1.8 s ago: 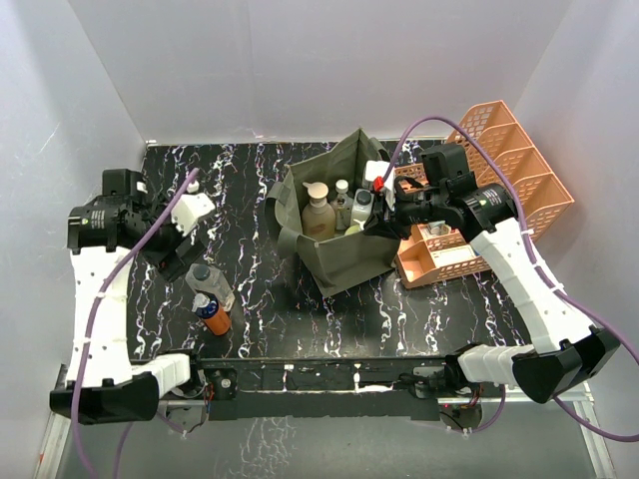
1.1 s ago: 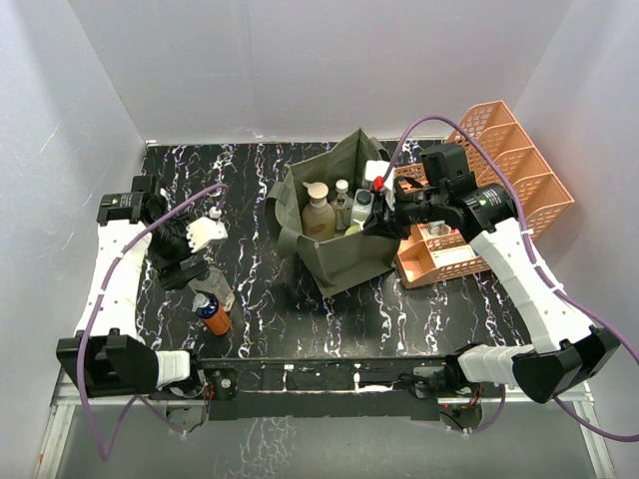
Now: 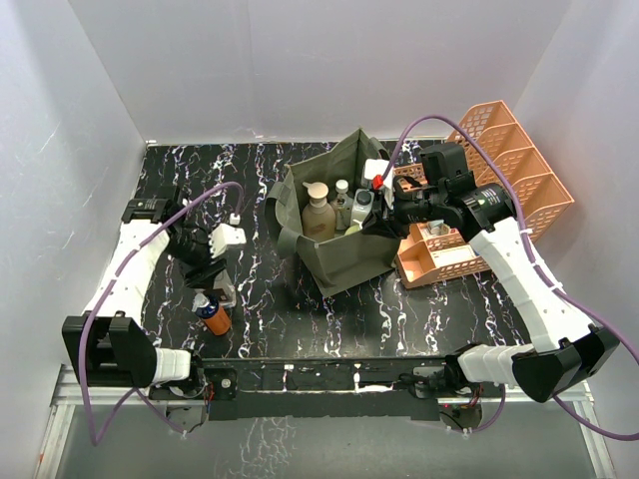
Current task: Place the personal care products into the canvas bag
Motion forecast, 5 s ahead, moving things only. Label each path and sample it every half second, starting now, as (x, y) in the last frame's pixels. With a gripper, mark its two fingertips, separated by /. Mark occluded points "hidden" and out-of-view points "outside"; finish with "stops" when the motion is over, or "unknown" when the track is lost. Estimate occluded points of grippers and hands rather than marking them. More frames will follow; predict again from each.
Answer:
clear square bottle with black label: (216, 284) (214, 267) (223, 204) (248, 149) (292, 155) (325, 178) (339, 202) (350, 220) (352, 225) stops
robot's left gripper: (210, 271)/(213, 288) (210, 268)/(215, 282) (195, 181)/(209, 193) (232, 132)/(245, 141) (267, 106)/(277, 116) (310, 151)/(317, 159) (341, 184)/(347, 194) (356, 208)/(363, 217) stops
robot's right gripper: (361, 230)/(362, 225) (359, 231)/(360, 224) (356, 240)/(357, 225) (358, 233)/(358, 230) (357, 234)/(357, 231) (357, 232)/(357, 229) (358, 233)/(358, 230) (357, 232)/(358, 229) (363, 240)/(364, 228) (373, 258)/(374, 230) (369, 256)/(370, 228)

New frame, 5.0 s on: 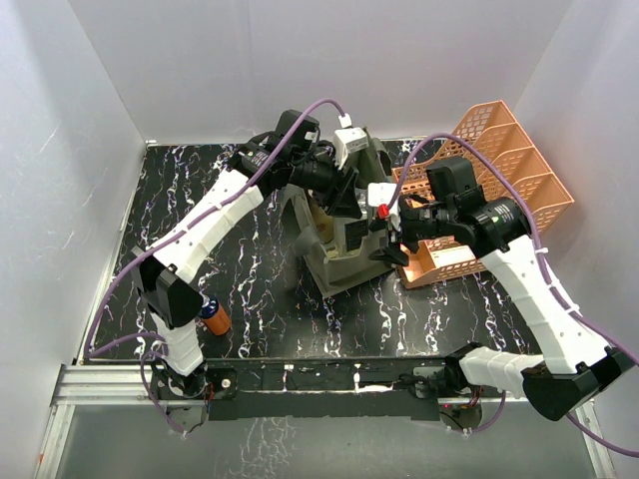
clear square bottle with black label: (352, 226) (352, 226) (352, 226) (353, 227) (353, 229) (350, 238) (348, 239) (346, 236) (332, 212) (322, 195) (321, 208)
robot's left gripper: (355, 204)/(362, 215) (355, 204)/(362, 215) (354, 204)/(361, 215) (359, 203)/(366, 213) (362, 210)/(368, 220) (366, 218)/(372, 230) (362, 226)/(368, 238) (358, 219)/(363, 231) (335, 190)/(342, 202) (321, 159)/(331, 171) (328, 183)/(333, 196)
robot's right gripper: (368, 255)/(369, 227) (368, 255)/(369, 227) (366, 245)/(367, 240) (365, 243)/(366, 240) (365, 239)/(365, 235) (365, 238)/(365, 235) (368, 239)/(369, 228) (362, 267)/(360, 226) (354, 268)/(352, 229) (347, 266)/(345, 241) (360, 277)/(360, 270)

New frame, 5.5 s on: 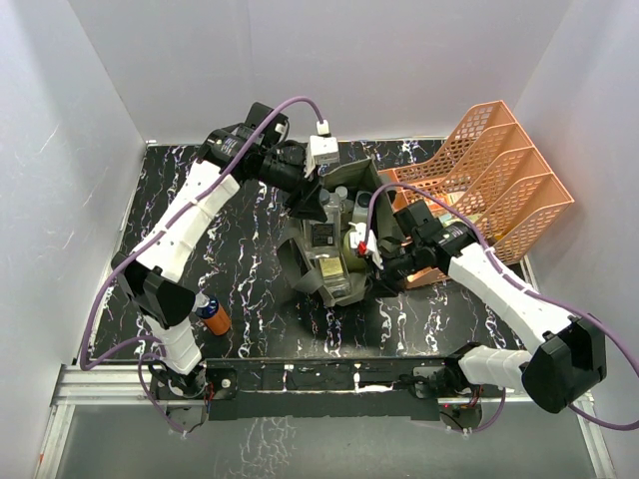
clear square bottle with black label: (321, 230) (321, 234) (336, 241) (331, 259) (335, 256) (347, 248) (349, 248) (340, 220) (284, 197) (213, 175) (218, 219)
olive green canvas bag: (336, 235) (336, 235) (338, 223) (336, 231) (337, 228) (338, 226) (339, 225) (339, 221) stops
robot's left gripper: (326, 203)/(327, 217) (330, 213)/(329, 229) (345, 219)/(343, 234) (338, 241)/(335, 255) (342, 241)/(339, 256) (354, 226)/(356, 240) (358, 233)/(360, 247) (347, 215)/(351, 227) (322, 129)/(330, 143) (186, 114)/(204, 123) (212, 204)/(227, 209)
robot's right gripper: (364, 297)/(364, 291) (366, 296)/(366, 292) (362, 272)/(361, 269) (365, 292)/(365, 290) (365, 286)/(365, 283) (366, 281)/(365, 278) (366, 282)/(365, 279) (365, 272)/(365, 269) (363, 270)/(362, 266) (359, 265)/(360, 261) (356, 262)/(357, 250)

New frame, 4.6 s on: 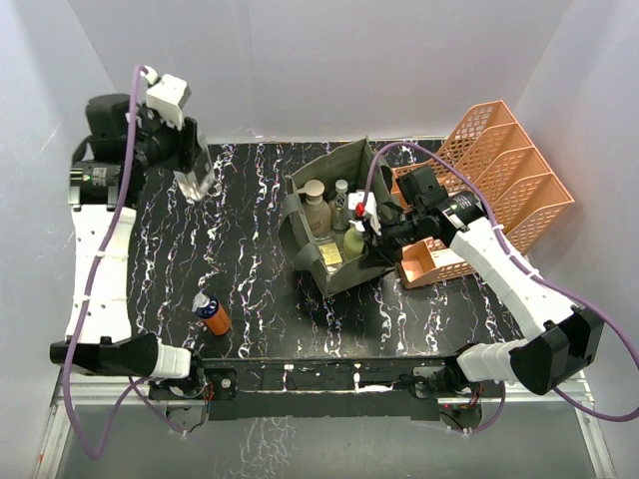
clear square bottle with black label: (195, 170) (225, 233) (228, 239) (230, 246) stops
robot's left gripper: (184, 141)/(202, 148) (216, 212)/(230, 216) (223, 222)/(235, 229) (221, 226)/(239, 238) (217, 171)/(244, 188) (259, 167)/(280, 176) (257, 165)/(278, 176) (256, 166)/(277, 178) stops
robot's right gripper: (359, 265)/(359, 260) (355, 262)/(357, 242) (345, 227)/(352, 198) (344, 231)/(354, 204) (339, 252)/(344, 223) (348, 278)/(351, 246) (341, 283)/(344, 250) (340, 283)/(343, 249) (339, 287)/(341, 255) (338, 283)/(340, 263) (345, 264)/(346, 262)

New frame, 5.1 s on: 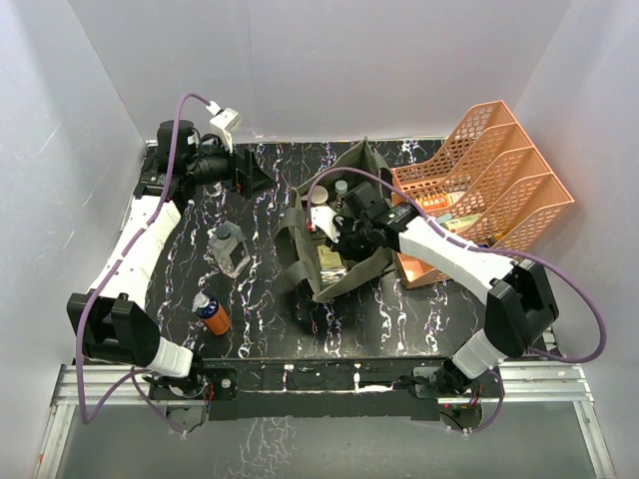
robot's left gripper: (257, 169)/(277, 182) (252, 170)/(274, 186) (233, 153)/(259, 175) (252, 161)/(275, 186) (265, 164)/(287, 190) (259, 172)/(284, 194) (249, 166)/(277, 187) (245, 166)/(274, 188) (245, 167)/(274, 188) (245, 169)/(274, 190) (248, 164)/(276, 186)
robot's right gripper: (344, 258)/(345, 255) (345, 250)/(351, 231) (363, 218)/(371, 194) (359, 277)/(361, 249) (352, 293)/(357, 268) (328, 286)/(347, 257) (322, 283)/(349, 262) (323, 282)/(351, 264) (325, 289)/(355, 274) (325, 283)/(350, 272) (327, 273)/(353, 262)

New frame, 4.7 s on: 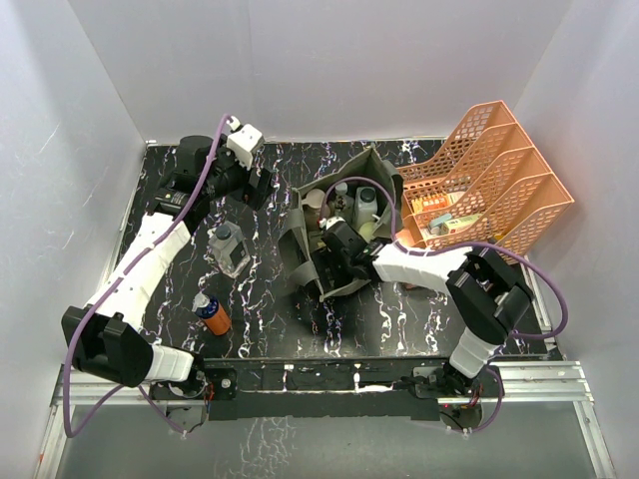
olive green canvas bag: (339, 224) (339, 215) (340, 213) stops
robot's left gripper: (246, 167)/(274, 188) (250, 161)/(278, 183) (252, 160)/(280, 184) stops
robot's right gripper: (326, 282)/(352, 271) (327, 266)/(354, 255) (325, 251)/(351, 238) (324, 236)/(351, 223) (324, 214)/(352, 203) (318, 209)/(345, 198) (316, 206)/(343, 195) (315, 208)/(341, 196) (319, 213)/(345, 200) (314, 209)/(339, 198) (314, 209)/(339, 197)

